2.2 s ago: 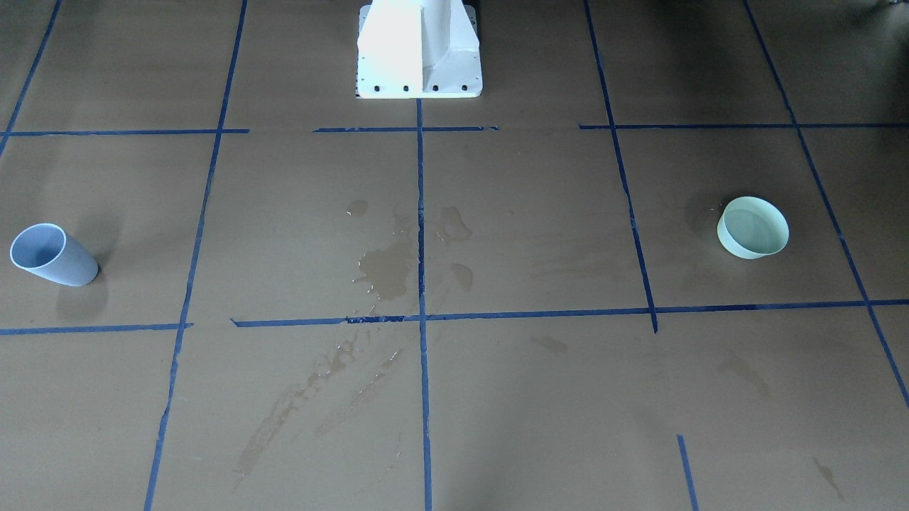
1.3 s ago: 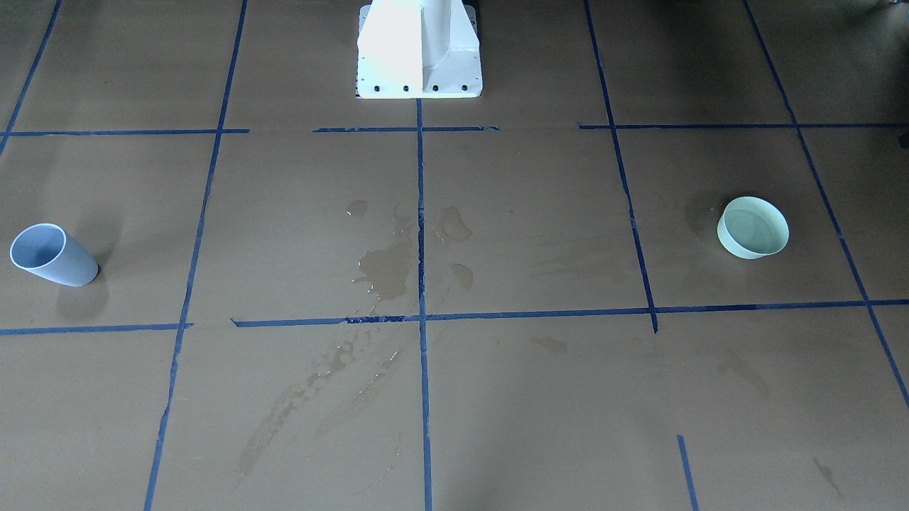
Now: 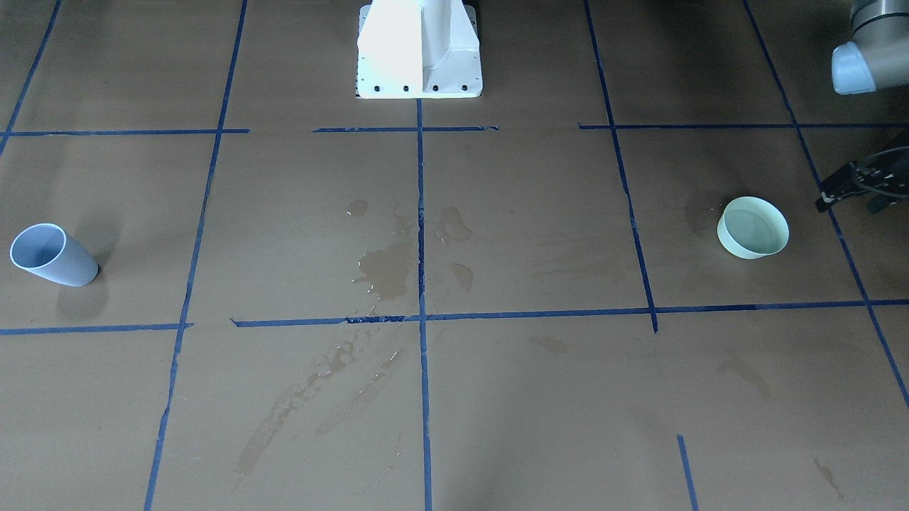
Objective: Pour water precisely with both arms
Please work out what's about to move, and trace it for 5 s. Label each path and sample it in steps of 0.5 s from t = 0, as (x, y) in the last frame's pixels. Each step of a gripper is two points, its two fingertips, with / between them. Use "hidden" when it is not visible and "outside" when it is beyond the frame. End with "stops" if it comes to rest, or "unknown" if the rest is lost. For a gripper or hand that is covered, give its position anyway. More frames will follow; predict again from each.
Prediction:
pale green bowl: (753, 227) (752, 227) (750, 226) (710, 223) (650, 220) (589, 216) (522, 219) (454, 222) (422, 225) stops
robot's left gripper: (868, 210)/(821, 208) (810, 225)/(770, 227) (781, 226)/(760, 227) (762, 226)/(761, 226) (722, 227)/(721, 227) (615, 218)/(614, 218) (506, 212)/(505, 212) (465, 220)/(463, 220) (446, 223)/(445, 223) (446, 223)/(445, 223) (453, 223)/(441, 225)

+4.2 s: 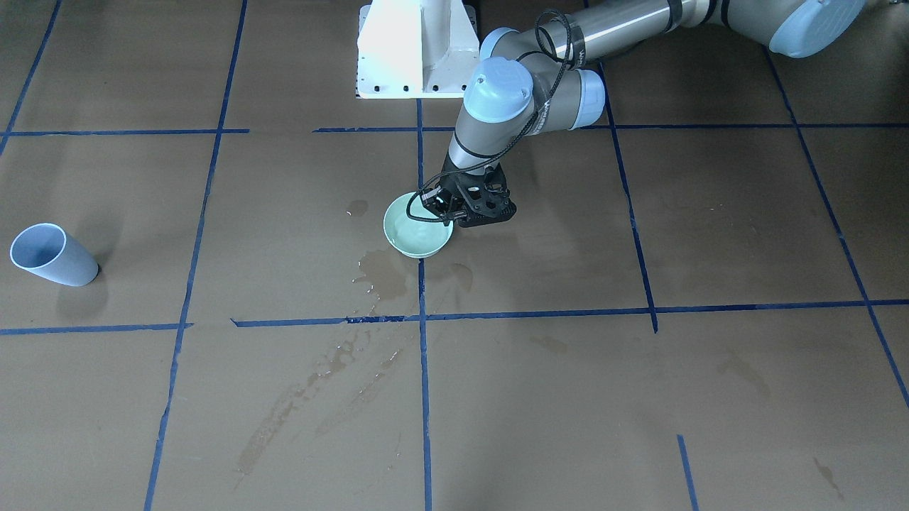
robot's left gripper: (445, 223)/(444, 223) (448, 223)/(444, 224) (465, 223)/(435, 228) (514, 219)/(467, 223) (546, 208)/(497, 209) stops
robot's right gripper: outside outside outside outside outside (12, 157)/outside (98, 183)/(40, 191) (115, 198)/(59, 202) (109, 220)/(55, 222) (107, 242)/(52, 243) (103, 250)/(48, 249)

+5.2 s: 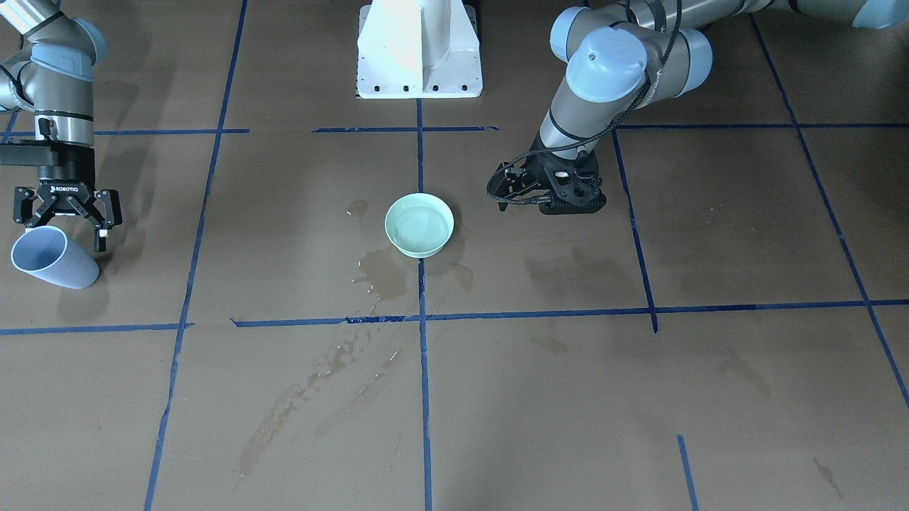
light blue cup: (55, 257) (53, 257) (51, 258) (50, 259) (50, 259) (50, 260) (61, 255) (73, 250) (85, 246) (181, 238) (251, 228)
robot's right gripper: (99, 251)/(44, 250) (95, 256)/(39, 255) (86, 260)/(30, 258) (91, 265)/(35, 263) (88, 268)/(32, 265) (81, 271)/(28, 268) (75, 279)/(25, 276) (90, 274)/(36, 274) (122, 257)/(63, 260) (210, 249)/(155, 258) (322, 228)/(274, 233)

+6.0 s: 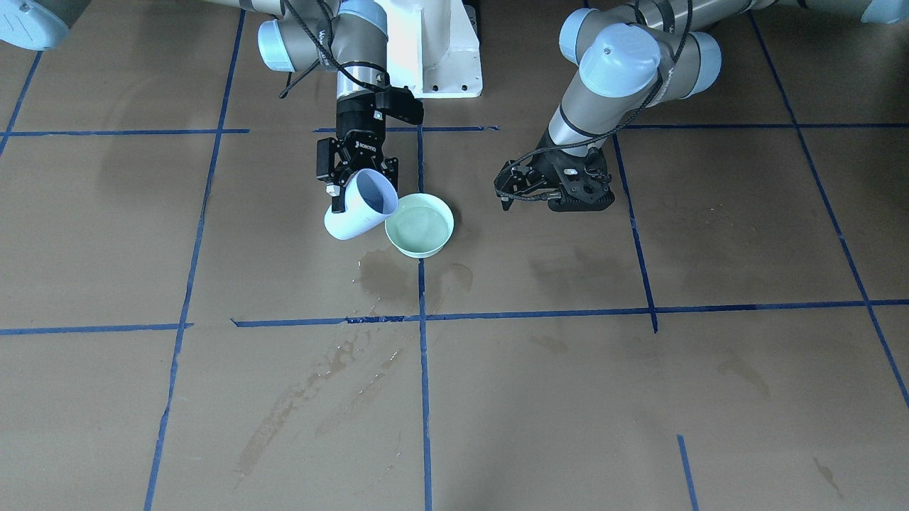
robot's right gripper: (375, 219)/(339, 213) (367, 221)/(338, 212) (364, 221)/(343, 210) stops

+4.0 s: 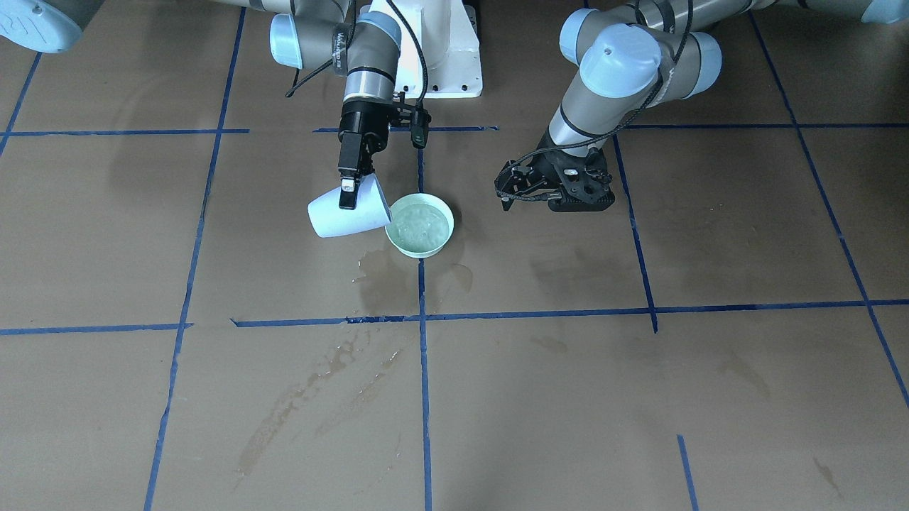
light blue cup: (349, 209) (353, 208) (357, 207) (364, 205) (362, 206) (328, 209) (270, 215) (160, 227) (97, 236) (60, 244) (62, 246)
robot's right gripper: (354, 223)/(346, 210) (355, 223)/(347, 209) (358, 222)/(350, 209) (369, 219)/(356, 206) (392, 220)/(357, 217) (391, 219)/(343, 226) (300, 229)/(251, 232) (185, 237)/(135, 238) (117, 254)/(68, 255) (90, 256)/(41, 256) (90, 256)/(40, 256)

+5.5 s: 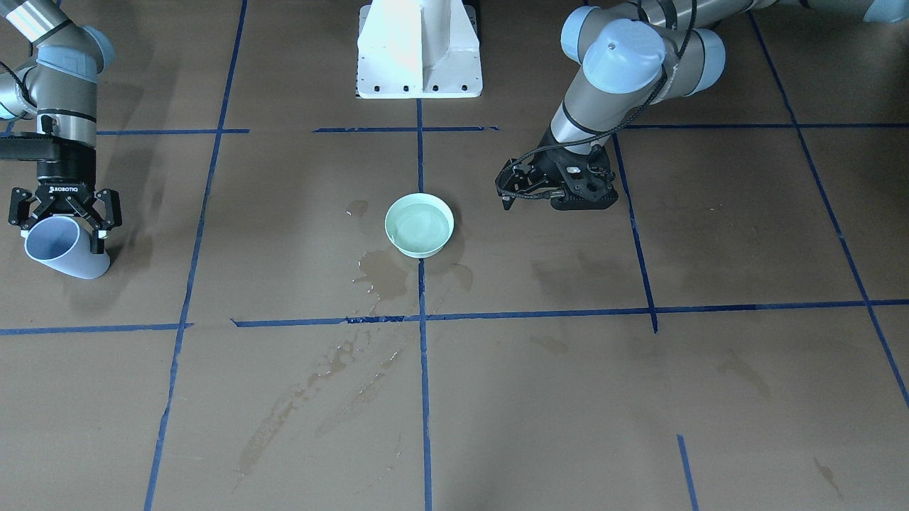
robot's right gripper: (96, 253)/(39, 253) (98, 251)/(40, 252) (111, 237)/(55, 239) (128, 218)/(75, 223) (121, 208)/(68, 214) (89, 196)/(36, 204) (57, 183)/(3, 194) (17, 185)/outside outside outside outside

